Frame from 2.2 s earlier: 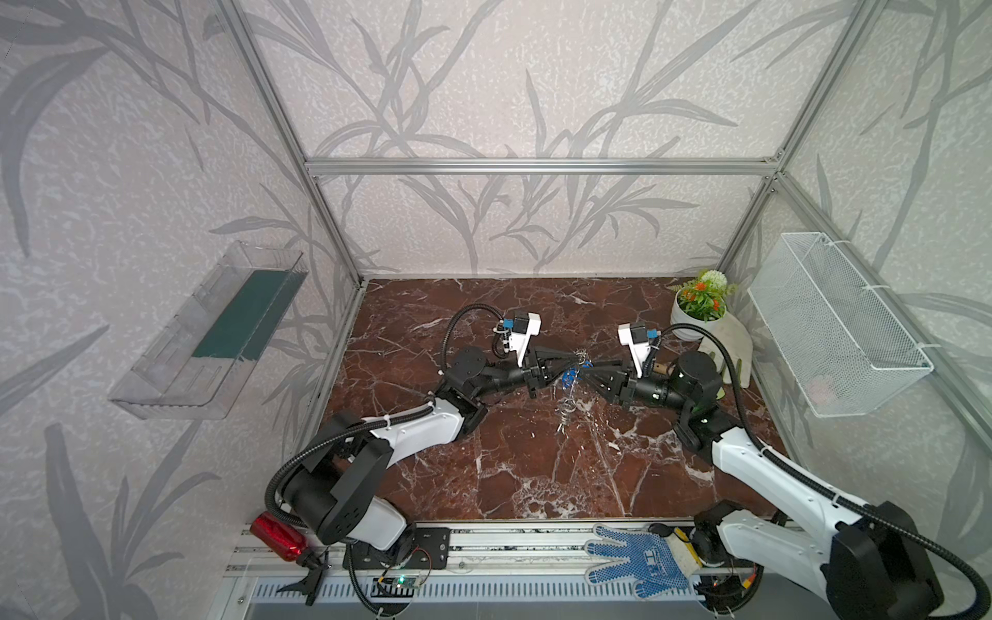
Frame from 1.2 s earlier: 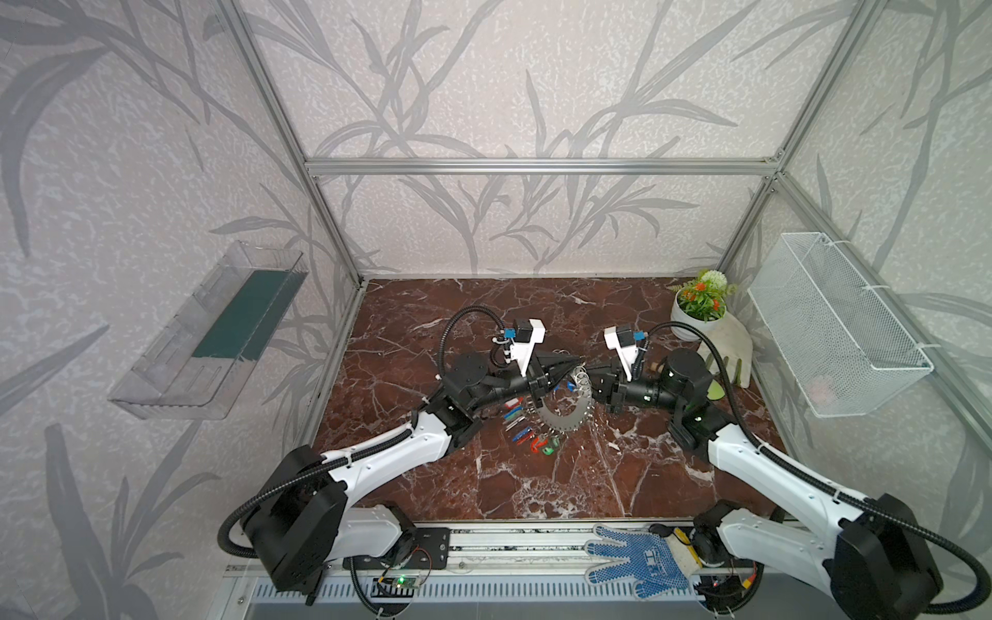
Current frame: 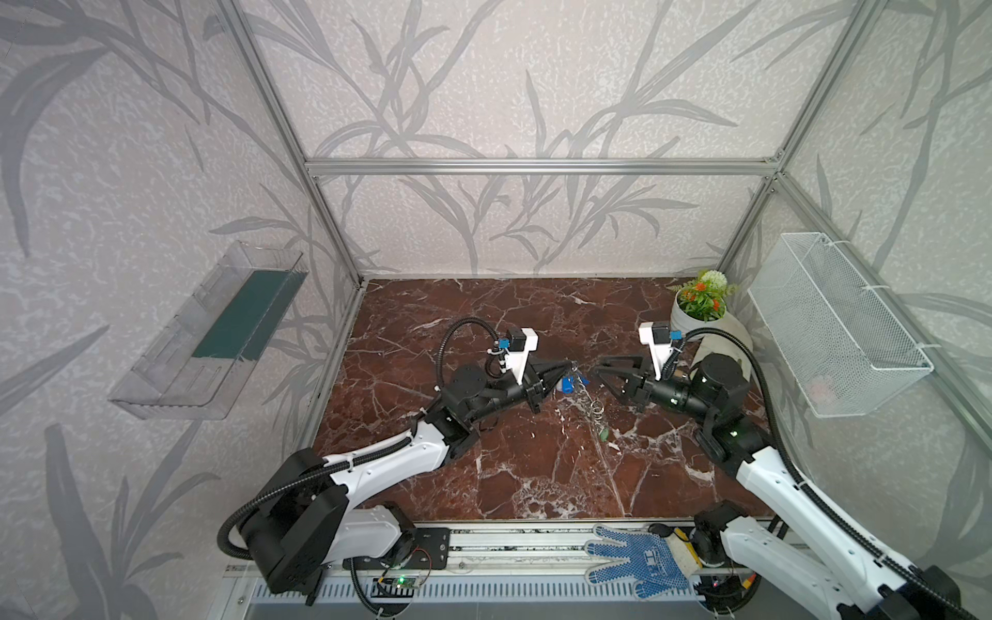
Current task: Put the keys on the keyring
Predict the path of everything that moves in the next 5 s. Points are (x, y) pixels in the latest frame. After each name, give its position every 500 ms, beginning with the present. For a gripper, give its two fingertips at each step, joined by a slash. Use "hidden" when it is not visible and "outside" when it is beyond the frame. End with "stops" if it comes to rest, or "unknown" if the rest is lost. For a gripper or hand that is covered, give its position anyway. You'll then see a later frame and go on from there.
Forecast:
large metal keyring with colored keys: (587, 403) (584, 402) (581, 402) (578, 401) (570, 400) (561, 396) (561, 391) (560, 404) (560, 417) stops
robot's left gripper: (570, 363)/(570, 363) (568, 364)/(568, 364) (569, 363)/(569, 363) (569, 363)/(569, 363) (568, 360)/(568, 360) (556, 356)/(562, 364) (536, 360)/(546, 376) (535, 372)/(543, 388) (508, 392)/(519, 412) (499, 401)/(511, 417) (499, 404)/(510, 420)
robot's right gripper: (593, 370)/(599, 360) (581, 366)/(582, 360) (578, 362)/(578, 359) (576, 361)/(576, 360) (576, 360)/(576, 360) (573, 362)/(573, 361) (569, 362)/(569, 362) (571, 361)/(572, 360) (579, 395)/(588, 389) (578, 452)/(590, 444) (586, 452)/(597, 446)

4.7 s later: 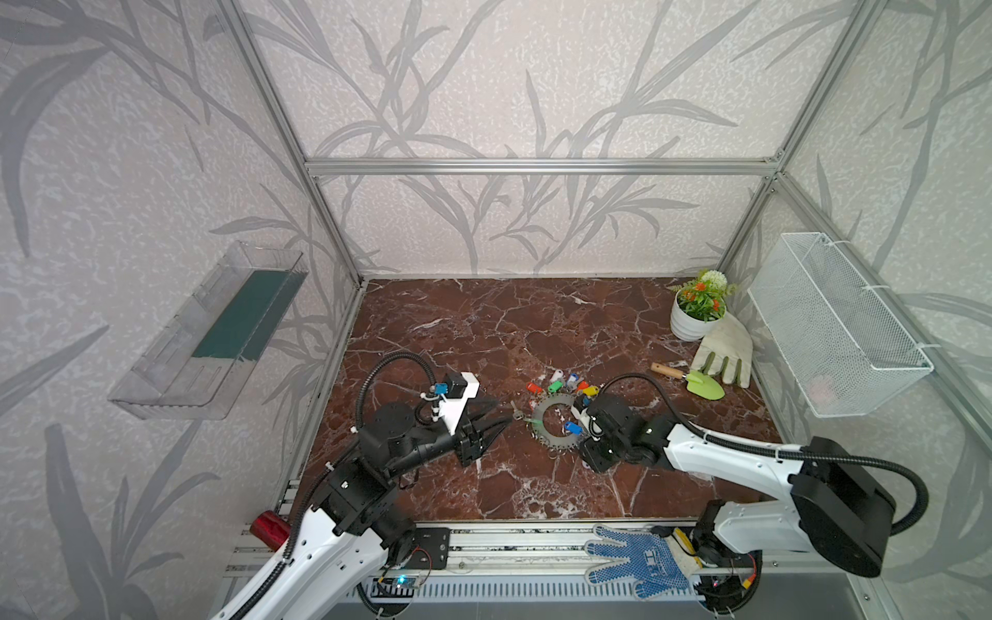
robot's left gripper: (499, 403)/(511, 418) (499, 405)/(510, 421) (500, 407)/(510, 423) (501, 409)/(511, 425) (502, 410)/(512, 426) (502, 410)/(511, 426) (502, 410)/(511, 426) (516, 415)/(523, 426) (527, 417)/(542, 438) (537, 415)/(557, 456) (542, 418)/(554, 439)
robot's right gripper: (580, 456)/(593, 447) (598, 439)/(609, 436) (589, 428)/(599, 426) (582, 439)/(589, 437) (583, 441)/(589, 440) (589, 439)/(590, 438) (586, 429)/(588, 428) (578, 417)/(579, 416) stops

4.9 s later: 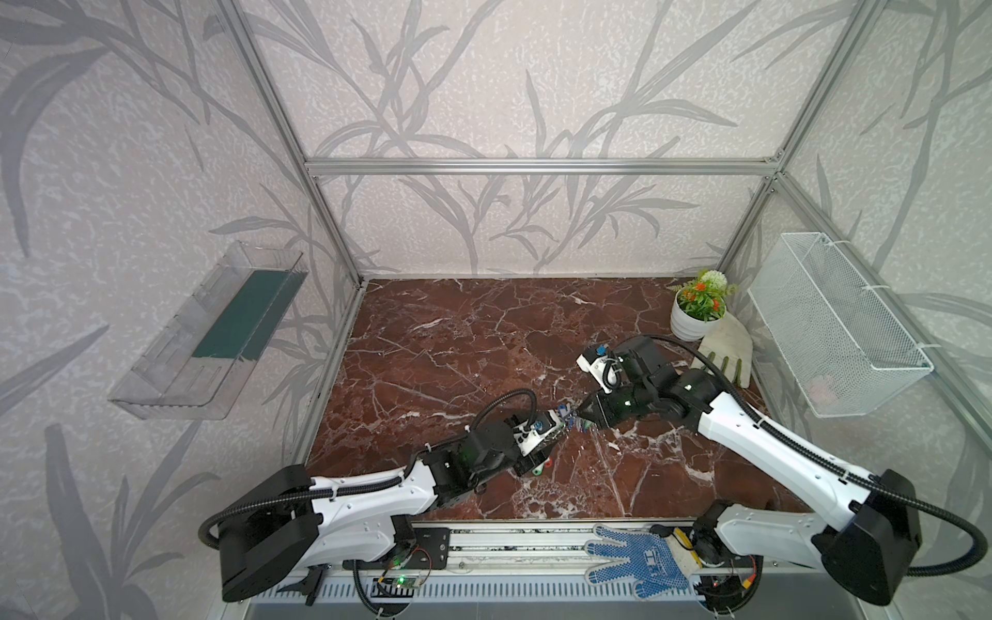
robot's left gripper: (541, 418)/(555, 440) (548, 428)/(553, 435) stops
robot's right gripper: (578, 413)/(578, 412) (578, 412)/(579, 412) (576, 404)/(578, 404) (579, 393)/(587, 389) (574, 411)/(583, 408) (568, 407)/(577, 405) (567, 410)/(574, 409) stops

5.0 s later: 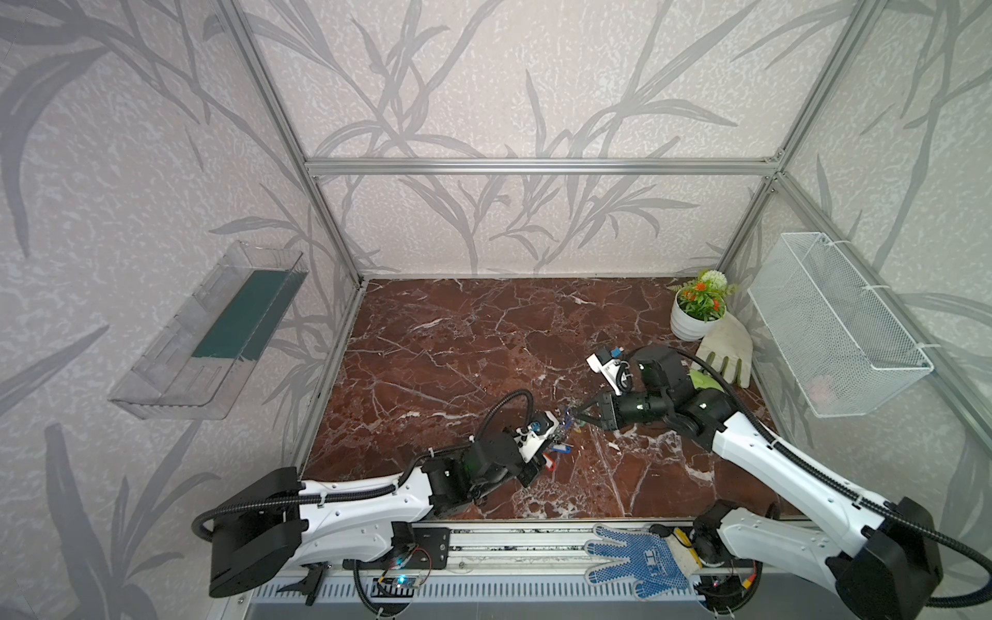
robot's left gripper: (549, 436)/(551, 437) (532, 419)/(553, 444) (506, 395)/(523, 418) (538, 376)/(545, 394) (558, 376)/(560, 388) (564, 384)/(565, 392) (563, 379)/(565, 390) (561, 378)/(564, 389) (563, 382)/(564, 388) (566, 385)/(567, 388) (569, 381)/(569, 381)
robot's right gripper: (575, 413)/(575, 413) (576, 396)/(577, 395) (576, 387)/(576, 387) (571, 393)/(572, 393) (568, 394)/(568, 393) (568, 395)/(568, 395) (569, 392)/(569, 391) (569, 390)/(569, 390) (570, 390)/(570, 389) stops

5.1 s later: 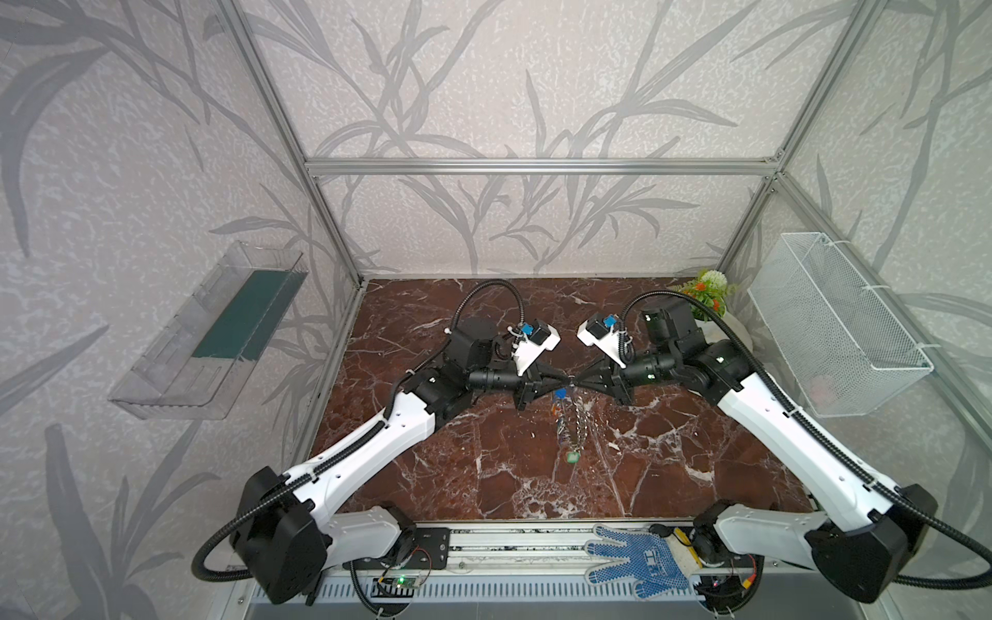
large metal keyring with colored keys: (572, 422) (572, 415) (577, 411) (572, 403) (570, 401) (577, 396) (575, 397) (570, 400) stops
robot's left gripper: (568, 380)/(568, 380) (565, 379)/(565, 379) (565, 379)/(565, 379) (566, 367)/(566, 367) stops
robot's right gripper: (573, 383)/(573, 381) (575, 381)/(578, 371) (592, 366)/(597, 360) (580, 385)/(584, 377) (589, 360)/(593, 353) (578, 356)/(579, 350) (577, 360)/(577, 360) (585, 362)/(585, 360) (573, 353)/(573, 345) (568, 358)/(567, 353) (570, 361)/(569, 355)

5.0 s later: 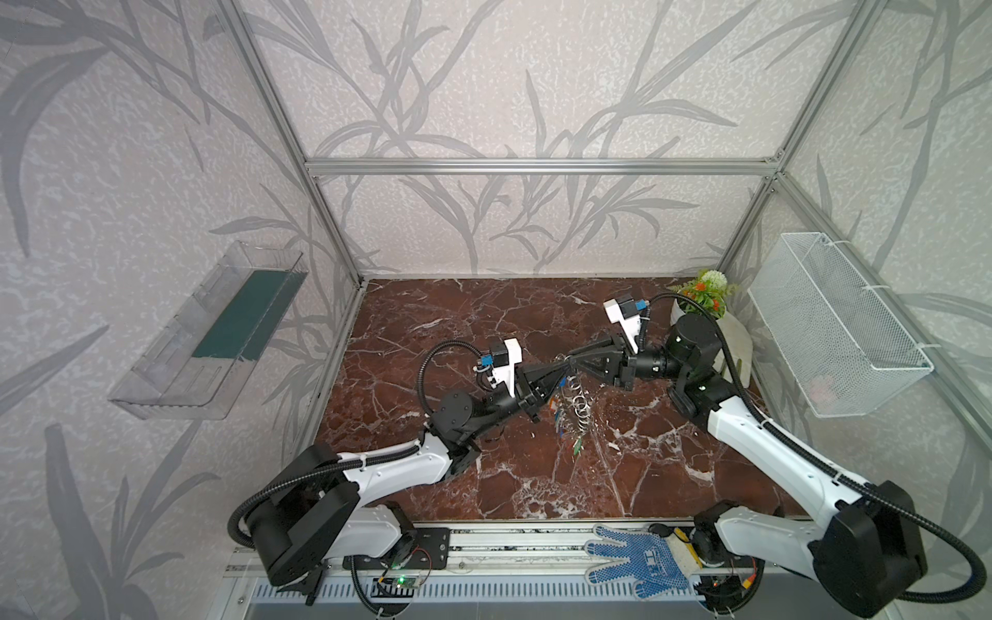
large metal keyring with colored keys: (573, 406) (573, 403) (570, 403) (572, 405) (570, 420) (569, 423) (567, 425) (565, 425) (563, 422) (565, 414) (571, 414)
robot's left gripper: (567, 364)/(567, 364) (567, 363)/(567, 363) (557, 360)/(562, 367) (526, 360)/(535, 375) (552, 375)/(555, 386) (558, 378)/(560, 387) (566, 381)/(567, 384) (566, 382)/(566, 382) (565, 379)/(565, 379) stops
robot's right gripper: (570, 361)/(569, 355) (570, 361)/(570, 360) (571, 363)/(571, 362) (571, 367)/(571, 366) (569, 378)/(569, 377) (568, 381)/(568, 380) (568, 383)/(568, 382) (568, 383)/(568, 383) (568, 382)/(568, 380) (568, 381)/(567, 370) (574, 362)/(574, 350)

